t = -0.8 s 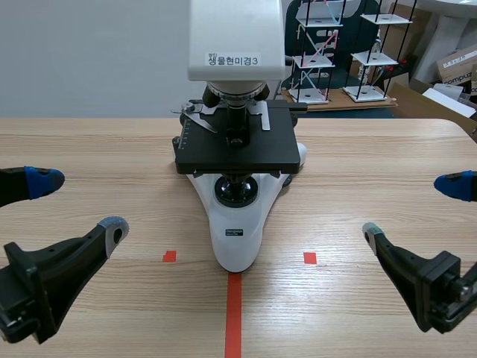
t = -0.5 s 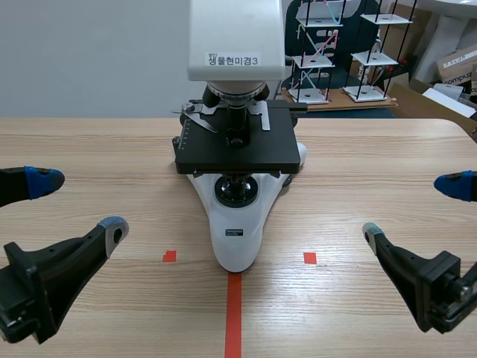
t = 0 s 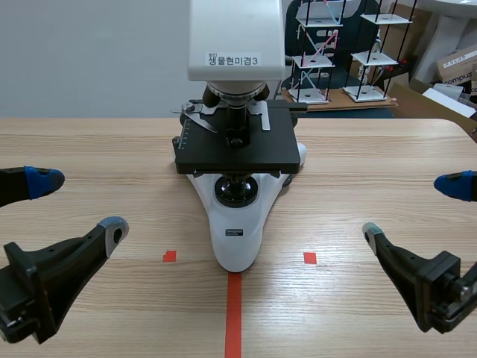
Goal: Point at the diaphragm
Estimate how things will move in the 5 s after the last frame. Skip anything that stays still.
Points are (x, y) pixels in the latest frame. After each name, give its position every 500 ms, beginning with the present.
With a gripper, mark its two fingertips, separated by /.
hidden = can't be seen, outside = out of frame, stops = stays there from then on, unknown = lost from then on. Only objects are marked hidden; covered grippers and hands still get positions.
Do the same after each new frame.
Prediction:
robot's left gripper: (61, 185)/(114, 220) (72, 192)/(97, 207) (135, 258)/(135, 258) (150, 233)/(150, 233) (137, 239)/(137, 239) (169, 232)/(169, 232) (184, 218)/(184, 218) (189, 217)/(189, 217) stops

